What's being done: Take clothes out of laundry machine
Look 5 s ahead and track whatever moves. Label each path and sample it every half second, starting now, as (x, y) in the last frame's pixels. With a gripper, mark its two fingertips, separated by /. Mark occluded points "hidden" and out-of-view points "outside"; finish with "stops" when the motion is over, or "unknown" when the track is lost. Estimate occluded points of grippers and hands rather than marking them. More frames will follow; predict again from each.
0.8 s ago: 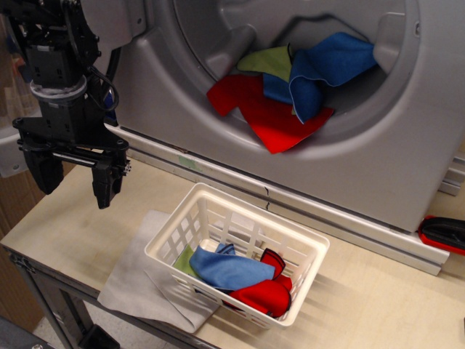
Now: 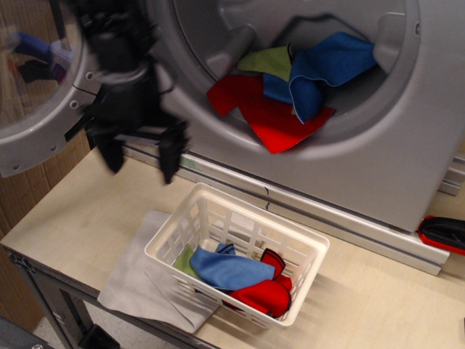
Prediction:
red cloth: (267, 111) (267, 111) (267, 111) (267, 111) (267, 111) (263, 112) (260, 113) (251, 117) (241, 127) (231, 135) (223, 157)
green cloth: (272, 65) (272, 65) (272, 65) (275, 67) (280, 68) (281, 71) (281, 74) (278, 80) (267, 86) (255, 91) (237, 107)
blue cloth: (323, 71) (323, 71) (323, 71) (323, 71) (323, 70) (318, 73) (313, 76) (304, 81) (300, 86) (296, 93) (283, 114)
black robot gripper: (115, 172)/(169, 182) (173, 142)/(225, 155) (231, 111)/(280, 127) (232, 107)/(282, 116) (239, 95)/(288, 104) (248, 94)/(298, 103) (257, 93)/(307, 101) (260, 97)/(310, 105) (256, 111)/(286, 116) (255, 123)/(270, 127) (245, 143)/(255, 146)

